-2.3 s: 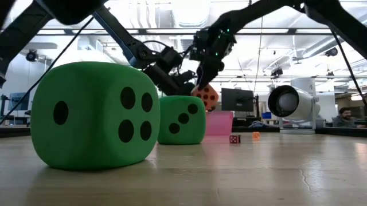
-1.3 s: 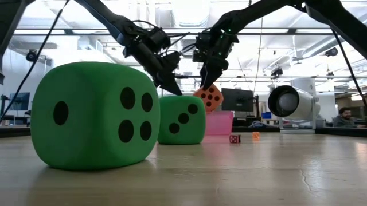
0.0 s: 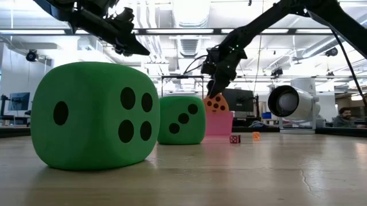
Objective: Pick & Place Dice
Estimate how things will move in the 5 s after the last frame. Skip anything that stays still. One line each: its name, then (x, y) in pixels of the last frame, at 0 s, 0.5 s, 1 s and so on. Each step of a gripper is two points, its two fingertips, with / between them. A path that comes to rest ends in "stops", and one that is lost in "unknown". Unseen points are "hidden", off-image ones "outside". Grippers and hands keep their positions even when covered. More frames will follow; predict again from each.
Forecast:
large orange die: (216, 106) (213, 112) (211, 116) (213, 117) (213, 118) (212, 117) (211, 116) (211, 108) (207, 97) (203, 93) (202, 93)
robot's left gripper: (149, 54)/(149, 54) (149, 54)/(149, 54) (149, 55)/(149, 55) (149, 55)/(149, 55) (149, 55)/(149, 55) (149, 55)/(149, 55) (149, 55)/(149, 55) (149, 55)/(149, 55) (161, 59)/(162, 59) (191, 74)/(192, 74) (201, 80)/(201, 80)
robot's right gripper: (210, 98)/(205, 103) (205, 101)/(202, 105) (205, 107)/(203, 110) (210, 111)/(209, 114) (209, 111)/(208, 113) (206, 111)/(204, 112) (204, 110)/(201, 111) (205, 99)/(202, 100) (203, 85)/(200, 87) (201, 85)/(197, 87) (199, 82)/(195, 85)

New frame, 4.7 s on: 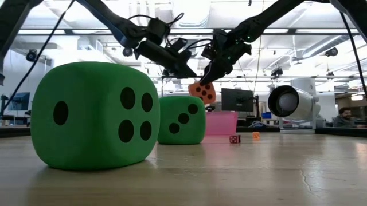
large orange die: (202, 93) (201, 93) (201, 93) (205, 93) (210, 92) (208, 92) (209, 114) (210, 119) stops
robot's left gripper: (197, 75)/(197, 74) (201, 83)/(201, 82) (198, 88)/(199, 87) (193, 98)/(193, 98) (198, 75)/(198, 75) (203, 72)/(203, 72) (204, 84)/(204, 84) (199, 80)/(199, 80) (178, 69)/(178, 69) (154, 48)/(154, 48) (149, 46)/(149, 46)
robot's right gripper: (200, 84)/(197, 86) (199, 83)/(195, 85) (198, 82)/(195, 85) (198, 79)/(194, 81) (200, 83)/(196, 85) (196, 82)/(191, 84) (194, 81)/(189, 83) (201, 79)/(196, 81) (214, 78)/(208, 84) (211, 74)/(201, 85) (213, 89)/(204, 100)

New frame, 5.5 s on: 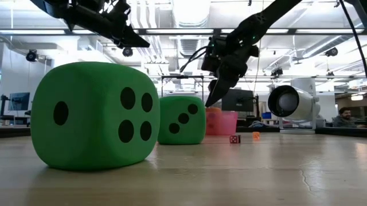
robot's left gripper: (149, 46)/(149, 46) (149, 46)/(149, 46) (149, 46)/(149, 46) (149, 46)/(149, 46) (149, 46)/(149, 46) (148, 49)/(148, 48) (146, 53)/(146, 53) (140, 52)/(140, 52) (127, 56)/(127, 56) (121, 53)/(121, 53) (120, 58)/(120, 58)
robot's right gripper: (212, 99)/(206, 107) (208, 102)/(204, 110) (209, 107)/(208, 112) (211, 109)/(212, 110) (209, 102)/(210, 104) (208, 84)/(205, 87) (205, 79)/(198, 84) (206, 80)/(195, 86) (205, 79)/(192, 83) stops

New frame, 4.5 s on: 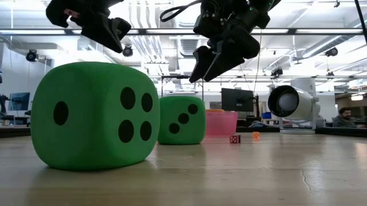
robot's left gripper: (121, 53)/(121, 53) (120, 58)/(120, 58) (118, 60)/(118, 60) stops
robot's right gripper: (205, 79)/(191, 82) (204, 78)/(191, 82) (192, 69)/(184, 76) (185, 64)/(176, 74) (177, 82)/(171, 90) (176, 96)/(171, 102) (179, 92)/(173, 99) (179, 90)/(173, 95) (180, 99)/(174, 103) (180, 97)/(174, 101) (182, 100)/(177, 104)

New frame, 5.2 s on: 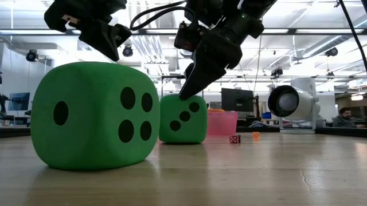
green foam die: (182, 118) (186, 119) (190, 120) (193, 120) stops
robot's right gripper: (185, 103)/(180, 107) (188, 104)/(184, 109) (188, 87)/(185, 97) (194, 98)/(189, 103) (200, 93)/(189, 97) (187, 81)/(195, 92) (190, 80)/(208, 93) (186, 93)/(206, 105) (183, 89)/(203, 101) (181, 89)/(202, 100) (183, 93)/(203, 103)

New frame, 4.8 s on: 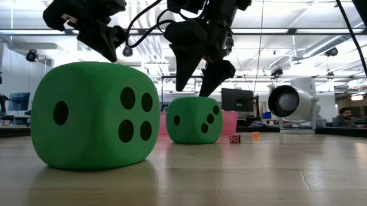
green foam die: (194, 120) (194, 120) (193, 120) (192, 120) (189, 120) (188, 120) (187, 120) (185, 120) stops
robot's right gripper: (181, 91)/(201, 101) (182, 93)/(202, 103) (181, 96)/(202, 105) (180, 94)/(201, 105) (178, 93)/(198, 105) (179, 100)/(199, 111) (178, 98)/(196, 110) (179, 94)/(195, 106) (178, 88)/(192, 100) (178, 96)/(188, 104) (180, 100)/(189, 108)

